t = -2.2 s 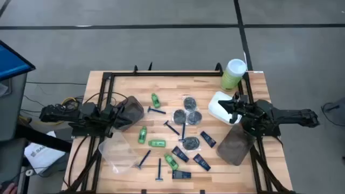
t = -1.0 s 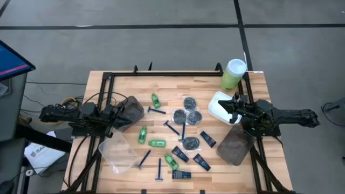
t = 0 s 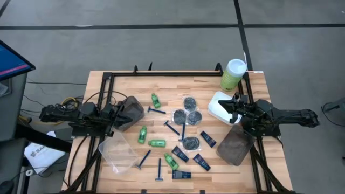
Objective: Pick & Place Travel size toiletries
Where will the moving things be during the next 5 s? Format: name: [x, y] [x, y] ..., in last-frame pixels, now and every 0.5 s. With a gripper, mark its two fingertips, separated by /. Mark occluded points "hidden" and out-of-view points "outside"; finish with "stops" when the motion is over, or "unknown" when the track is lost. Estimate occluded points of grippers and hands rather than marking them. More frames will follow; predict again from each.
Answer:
robot's left gripper: [132, 120]/[132, 120] [126, 107]/[126, 107] [123, 83]/[123, 84] [159, 85]/[163, 93] [155, 107]/[160, 115] [148, 122]/[156, 126] [146, 126]/[153, 129] [144, 128]/[150, 130] [143, 128]/[149, 131] stops

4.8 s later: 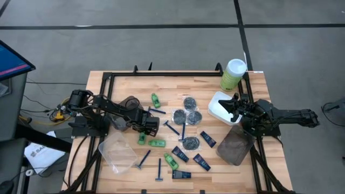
small green bottle: [142, 136] [145, 137] [150, 137] [147, 139] [131, 153] [124, 156] [121, 156] [119, 156] [121, 157] stops
robot's left gripper: [143, 130]/[147, 132] [144, 131]/[148, 133] [153, 131]/[157, 133] [151, 130]/[154, 132] [135, 147]/[137, 150] [129, 149]/[131, 154] [125, 149]/[128, 154] [125, 149]/[127, 153] [125, 148]/[130, 157] [141, 133]/[144, 142] [155, 133]/[155, 142]

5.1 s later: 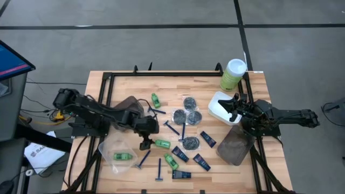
small green bottle: [162, 143] [162, 143] [162, 143] [162, 143] [163, 143] [165, 144] [165, 144] [166, 144] [167, 143] [159, 142] [148, 141]
robot's left gripper: [156, 135]/[155, 144] [157, 137]/[156, 146] [155, 135]/[155, 144] [155, 136]/[155, 144] [156, 140]/[156, 144] [159, 136]/[158, 145] [163, 135]/[160, 143] [163, 139]/[160, 146] [162, 141]/[161, 144] [157, 138]/[157, 141] [142, 140]/[142, 143]

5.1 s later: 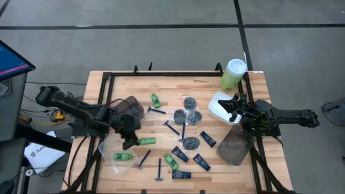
small green bottle: [146, 141] [124, 153] [120, 148] stops
robot's left gripper: [138, 143]/[138, 146] [113, 154]/[114, 156] [111, 149]/[113, 151] [110, 149]/[111, 151] [110, 148]/[113, 153] [133, 140]/[136, 144] [152, 107]/[156, 113] [154, 90]/[160, 94] [151, 88]/[159, 88] [151, 91]/[159, 90] [152, 94]/[159, 92]

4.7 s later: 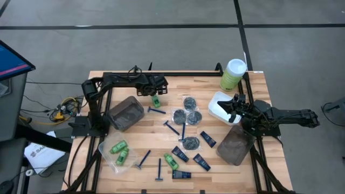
robot's left gripper: [151, 92]/[159, 92] [150, 96]/[157, 95] [151, 96]/[156, 95] [153, 95]/[156, 94] [159, 94]/[161, 94] [161, 90]/[162, 90] [159, 89]/[166, 91] [159, 95]/[166, 98] [160, 96]/[164, 98] [161, 95]/[165, 96] [165, 91]/[166, 92]

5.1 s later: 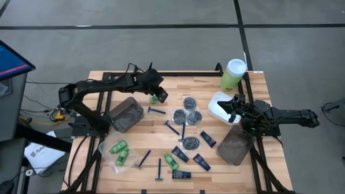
small green bottle: [155, 98] [155, 98] [155, 98] [156, 98] [156, 98] [156, 99] [156, 98] [155, 98] [148, 106] [126, 137] [119, 156]
robot's left gripper: [165, 90]/[165, 91] [165, 94]/[167, 98] [162, 91]/[166, 97] [161, 92]/[164, 98] [161, 93]/[164, 99] [161, 95]/[163, 100] [161, 96]/[163, 100] [163, 92]/[165, 96] [154, 103]/[156, 108] [133, 133]/[135, 138] [125, 151]/[129, 155]

